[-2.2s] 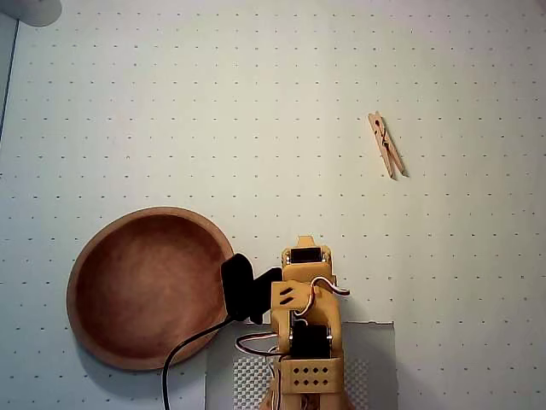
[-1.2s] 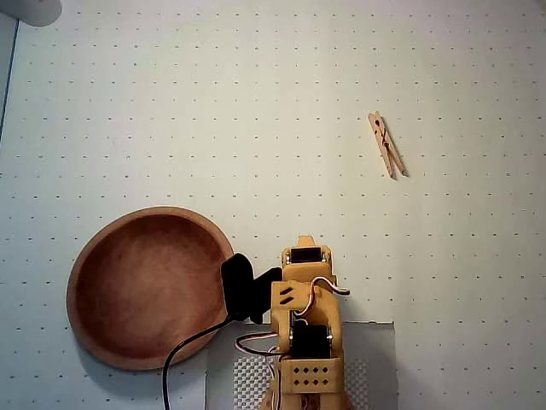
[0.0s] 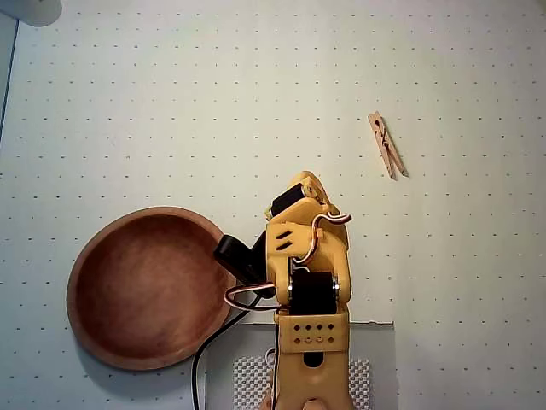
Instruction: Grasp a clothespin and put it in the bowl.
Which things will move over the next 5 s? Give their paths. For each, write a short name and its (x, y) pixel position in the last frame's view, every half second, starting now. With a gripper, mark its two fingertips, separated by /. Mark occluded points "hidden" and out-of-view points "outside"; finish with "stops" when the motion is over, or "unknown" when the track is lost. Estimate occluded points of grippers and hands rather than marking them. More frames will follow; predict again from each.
gripper: (310, 174)/(310, 174) (328, 203)/(328, 203) (365, 172)/(365, 172) (424, 172)/(424, 172) (419, 176)/(419, 176) (395, 166)/(395, 166) (413, 158)/(382, 165) (418, 145)/(387, 153) (394, 140)/(363, 148) (395, 141)/(365, 148) (400, 144)/(370, 151)

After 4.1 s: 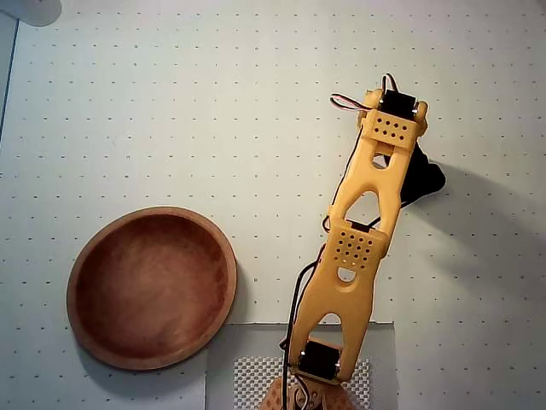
gripper: (394, 141)/(364, 148) (399, 144)/(370, 151) (400, 145)/(370, 151) (400, 146)/(389, 148) (398, 151)/(387, 153) (386, 115)/(374, 118) (353, 118)/(340, 122) (270, 185)/(258, 191) (208, 237)/(198, 245) (198, 256)/(189, 265) (175, 253)/(166, 262)

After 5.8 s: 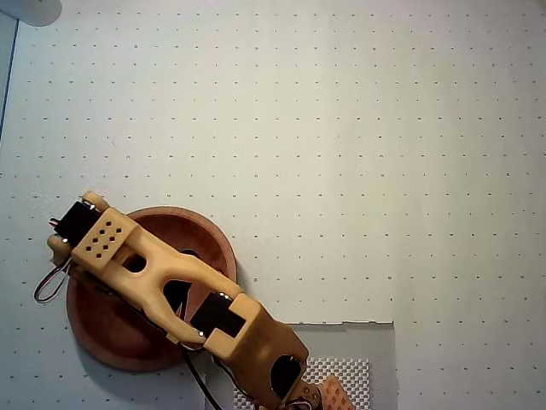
gripper: (148, 278)/(141, 288) (150, 287)/(141, 299) (153, 284)/(137, 306) (155, 237)/(144, 247) (217, 181)/(217, 181) (292, 125)/(292, 125) (325, 162)/(325, 162) (321, 190)/(321, 190) (318, 213)/(318, 213) (316, 233)/(316, 233) (313, 239)/(313, 239)

